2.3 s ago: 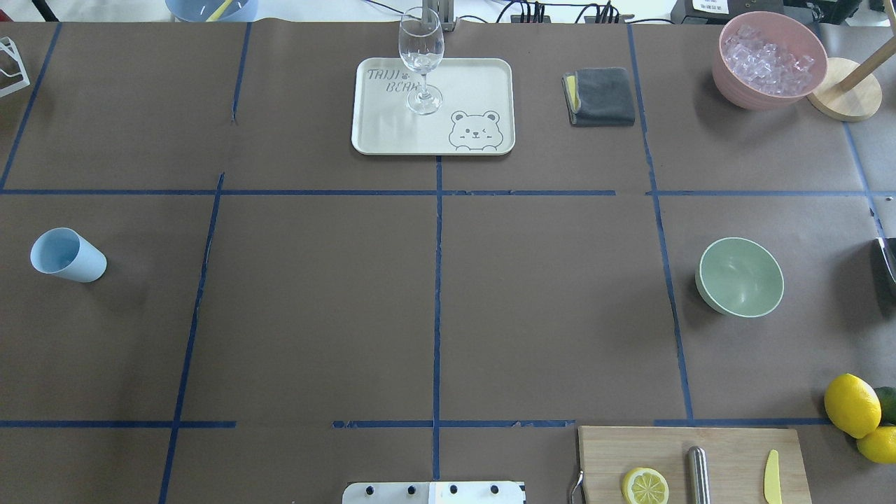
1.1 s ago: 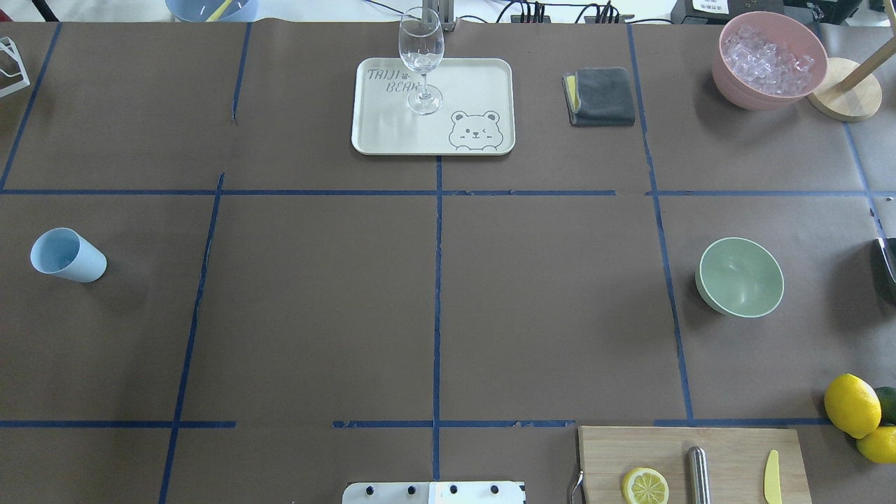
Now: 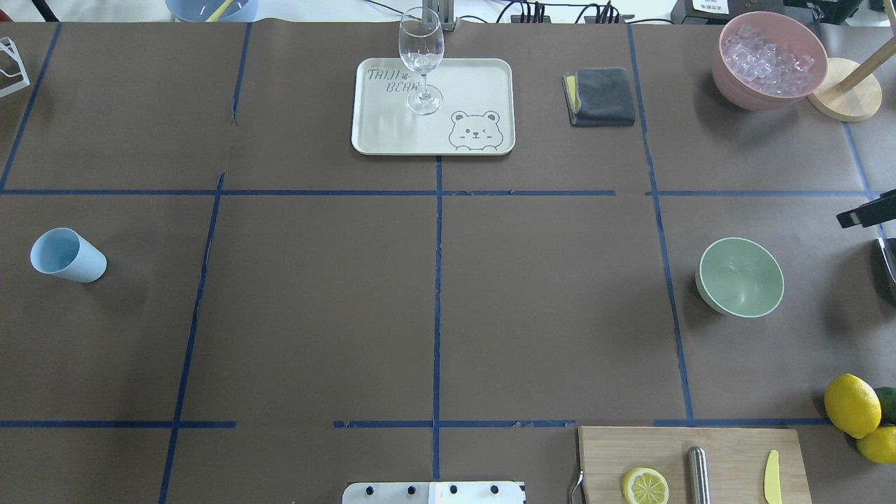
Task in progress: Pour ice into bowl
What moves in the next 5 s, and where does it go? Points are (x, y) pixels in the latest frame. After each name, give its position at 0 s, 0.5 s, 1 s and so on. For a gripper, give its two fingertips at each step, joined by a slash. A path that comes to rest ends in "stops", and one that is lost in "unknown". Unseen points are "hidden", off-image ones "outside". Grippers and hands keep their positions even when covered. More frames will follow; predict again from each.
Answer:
green bowl: (739, 277) (739, 277) (739, 277) (724, 272) (646, 253) (482, 247) (410, 252) (365, 260) (319, 267) (308, 269) (308, 269)
robot's right gripper: (838, 220)/(877, 201) (767, 260)/(806, 243) (748, 276)/(779, 263) (754, 269)/(756, 268) (668, 242)/(670, 242) (499, 246)/(501, 245) (371, 258)/(373, 259) (343, 269)/(346, 269) (330, 269)/(356, 270) (349, 197)/(406, 198) (551, 121)/(604, 110)

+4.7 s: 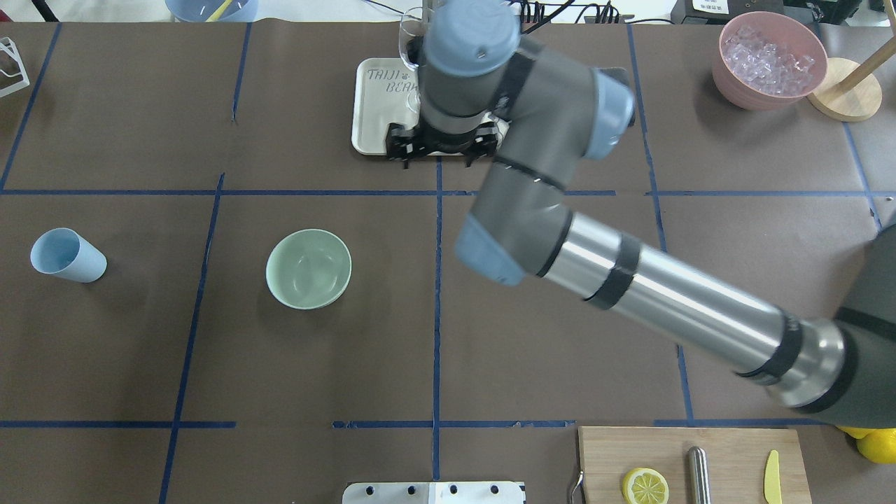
robot's left gripper: outside outside outside outside outside/(20, 149) outside/(41, 217) outside/(50, 252) (8, 273)/(64, 277) (43, 273)/(95, 276) (42, 272)/(95, 275) (38, 259)/(91, 260)
robot's right gripper: (401, 168)/(457, 166) (635, 108)/(684, 91) (877, 121)/outside outside outside outside outside outside stops

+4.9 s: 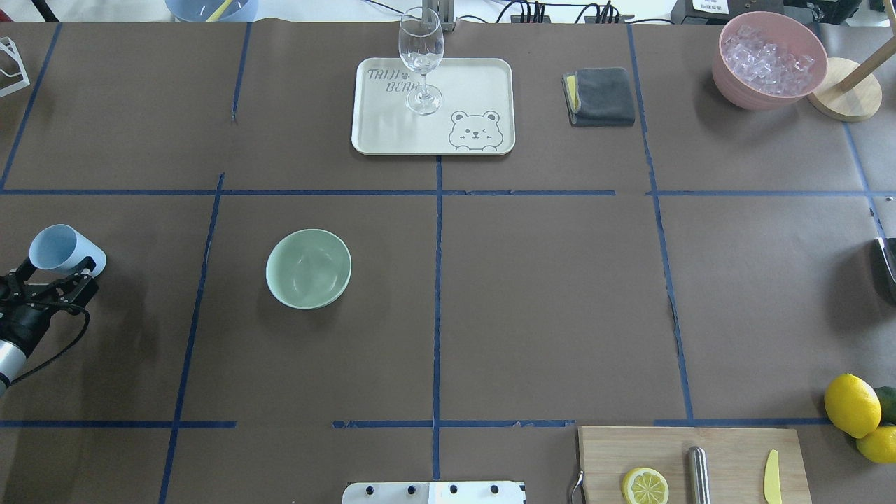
light blue cup: (67, 252) (70, 251) (73, 248) (76, 245) (99, 229) (122, 214) (134, 206) (176, 208) (218, 215) (243, 228) (246, 228)
ice cubes: hidden hidden hidden hidden hidden hidden (139, 210) (177, 212) (217, 218) (242, 232) (261, 243)
robot's left gripper: (36, 261)/(90, 262) (57, 252)/(108, 252) (53, 247)/(103, 247) (73, 244)/(111, 243) (93, 233)/(129, 237) (123, 204)/(162, 218) (125, 189)/(166, 211) (149, 181)/(187, 206) (206, 191)/(237, 218) (226, 198)/(247, 226) (241, 198)/(250, 225)

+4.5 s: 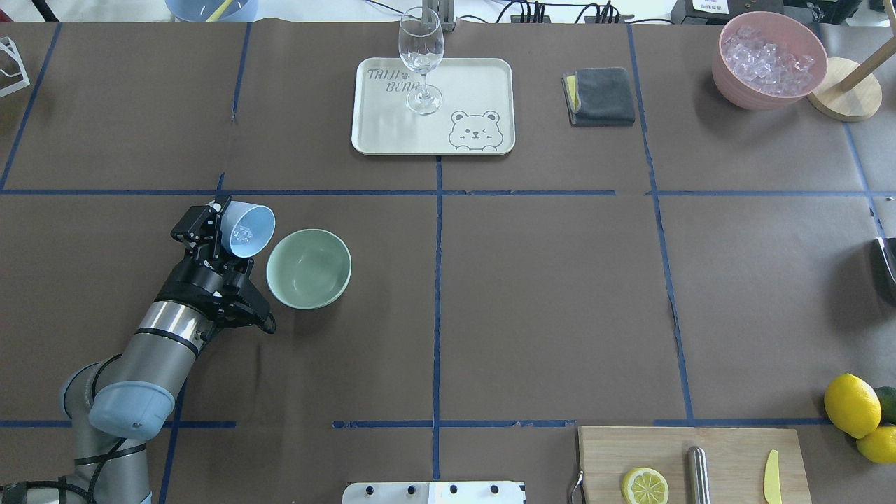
light blue cup: (244, 228) (246, 228) (249, 227) (251, 227) (253, 228) (255, 231) (258, 241) (245, 244) (208, 238) (172, 233) (95, 220)
ice cubes: (242, 232) (263, 244) (283, 256) (315, 272) stops
robot's left gripper: (227, 198)/(247, 226) (242, 198)/(250, 225) (256, 199)/(253, 222) (256, 200)/(245, 219) (258, 204)/(246, 222) (256, 196)/(250, 216) (248, 201)/(269, 228) (256, 215)/(298, 241) (255, 220)/(296, 236) (196, 221)/(235, 233) (90, 211)/(130, 219)

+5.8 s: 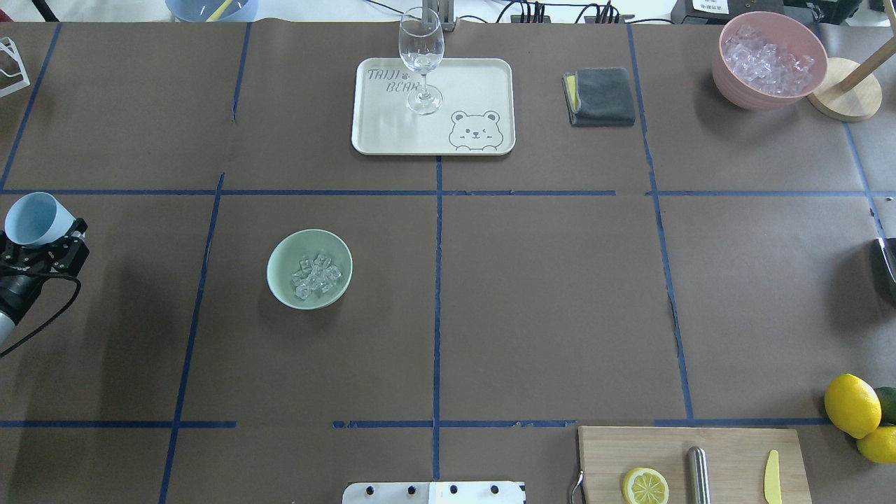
light blue cup: (43, 223) (55, 226) (65, 233) (73, 242) (76, 248) (78, 254) stops
robot's left gripper: (41, 217)/(81, 222) (58, 221)/(96, 225) (64, 230)/(101, 233) (74, 240)/(110, 244) (62, 245)/(111, 250) (45, 240)/(97, 252) outside/(54, 210) outside outside outside outside
robot's right gripper: outside outside outside outside outside outside outside outside (873, 162)/outside (719, 163)/(768, 146) (543, 212)/(600, 198)

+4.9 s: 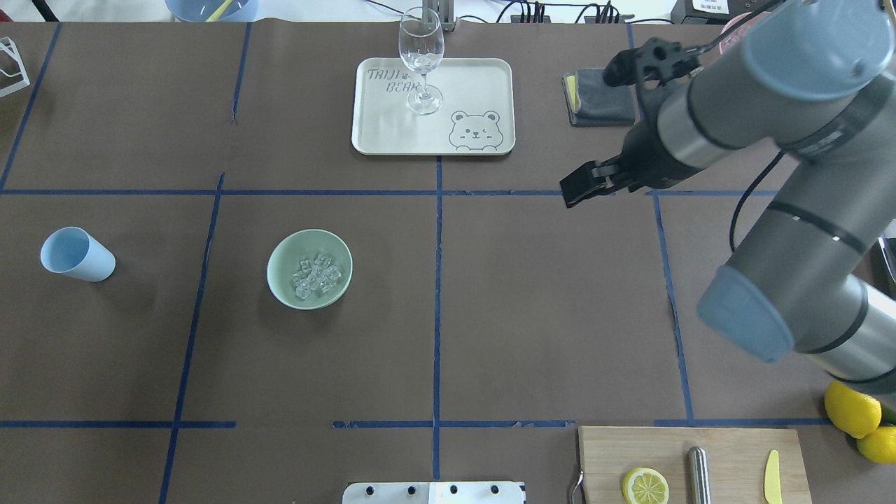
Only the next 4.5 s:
green bowl: (308, 269) (308, 269) (308, 269) (308, 269) (318, 262) (340, 246) (362, 230) (448, 219) (622, 214) (732, 251)
ice cubes: (316, 276) (316, 276) (316, 276) (316, 276) (325, 270) (345, 255) (365, 241) (446, 230) (612, 227) (718, 261)
robot's right gripper: (562, 203)/(618, 189) (414, 252)/(474, 246) (333, 259)/(389, 258) (329, 270)/(378, 268) (335, 274)/(359, 273) (342, 271)/(344, 271) (378, 234)/(381, 234) (505, 200)/(507, 200) (661, 202)/(663, 202) (755, 235)/(757, 234)

